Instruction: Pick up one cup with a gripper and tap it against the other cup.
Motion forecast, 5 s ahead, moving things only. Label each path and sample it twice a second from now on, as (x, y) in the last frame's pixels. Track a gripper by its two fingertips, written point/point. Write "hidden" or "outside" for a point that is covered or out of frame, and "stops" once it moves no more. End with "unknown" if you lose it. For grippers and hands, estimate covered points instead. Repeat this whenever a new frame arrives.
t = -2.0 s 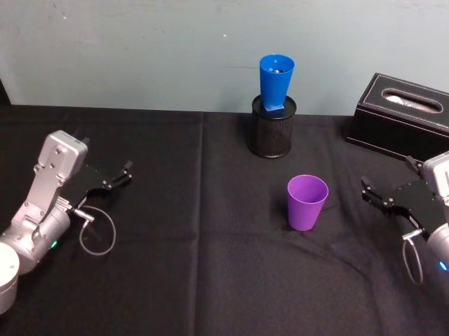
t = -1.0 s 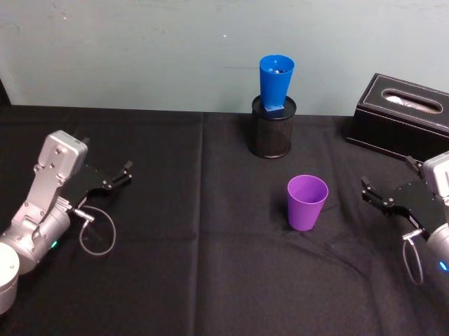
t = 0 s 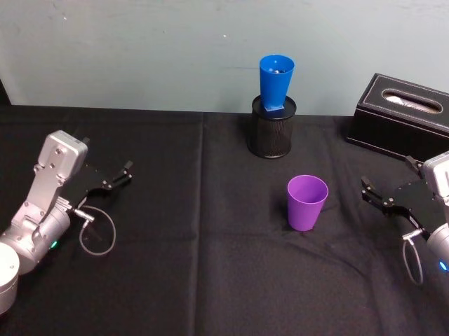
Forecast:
purple plastic cup: (307, 202) (307, 202) (307, 202) (307, 202) (307, 202) (307, 202) (307, 202) (307, 202) (307, 202) (306, 201) (309, 180)
robot's right gripper: (364, 182)/(406, 162) (364, 182)/(406, 162) (365, 183)/(406, 163) (342, 220)/(378, 195) (305, 229)/(338, 204) (293, 214)/(326, 192) (285, 203)/(318, 181) (286, 204)/(319, 182) (287, 202)/(317, 183) (290, 200)/(315, 184) (293, 182)/(318, 166)

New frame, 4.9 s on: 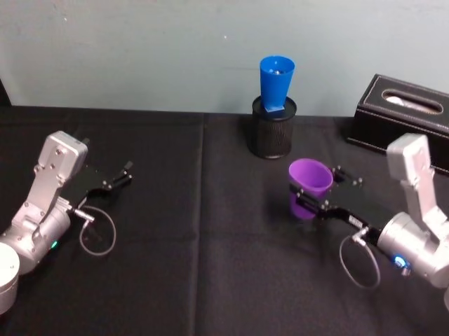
purple plastic cup: (309, 188) (309, 148) (309, 141) (311, 142) (314, 143) (307, 130) (296, 107) (289, 88) (286, 80) (286, 75) (285, 72)
robot's right gripper: (292, 188)/(317, 171) (297, 144)/(323, 127) (296, 137)/(323, 120) (296, 138)/(323, 120) (296, 138)/(323, 121) (290, 128)/(316, 111) (278, 96)/(304, 81) (271, 82)/(297, 69) (270, 72)/(295, 60) (269, 67)/(294, 55) (268, 63)/(293, 51)

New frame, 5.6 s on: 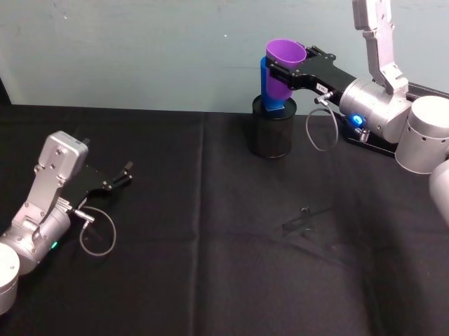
purple plastic cup: (284, 68) (285, 67) (286, 64) (286, 64) (286, 64) (286, 64) (286, 64) (286, 64) (286, 64) (281, 69) (274, 78)
robot's right gripper: (268, 60)/(293, 49) (269, 59)/(294, 48) (270, 56)/(295, 45) (269, 56)/(294, 45) (269, 56)/(294, 46) (269, 56)/(294, 46) (269, 56)/(294, 46) (269, 56)/(294, 46) (269, 56)/(294, 46) (269, 56)/(295, 46) (257, 71)/(281, 59)

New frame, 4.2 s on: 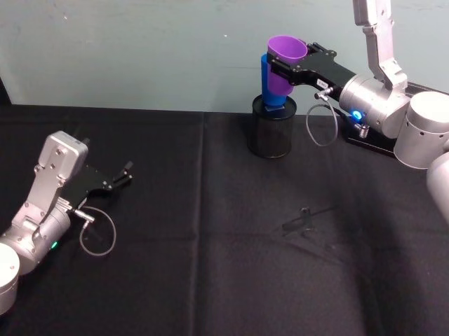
purple plastic cup: (286, 64) (278, 73) (277, 93) (285, 133) (292, 165) (295, 183) (295, 193) (294, 196) stops
robot's right gripper: (269, 56)/(294, 46) (268, 57)/(293, 46) (257, 84)/(281, 70) (273, 126)/(297, 110) (276, 164)/(299, 147) (280, 181)/(303, 165) (280, 189)/(303, 174) (279, 192)/(301, 177) (278, 192)/(302, 177) (275, 195)/(306, 175) (275, 192)/(306, 172)

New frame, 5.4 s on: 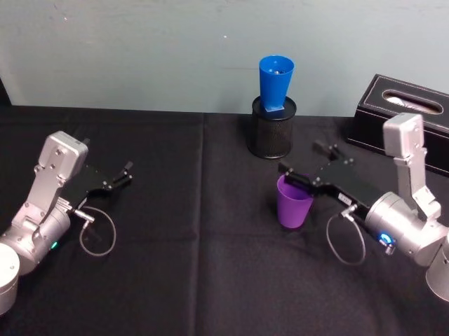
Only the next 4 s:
robot's right gripper: (280, 166)/(313, 147) (324, 146)/(366, 134) (323, 150)/(365, 140) stops

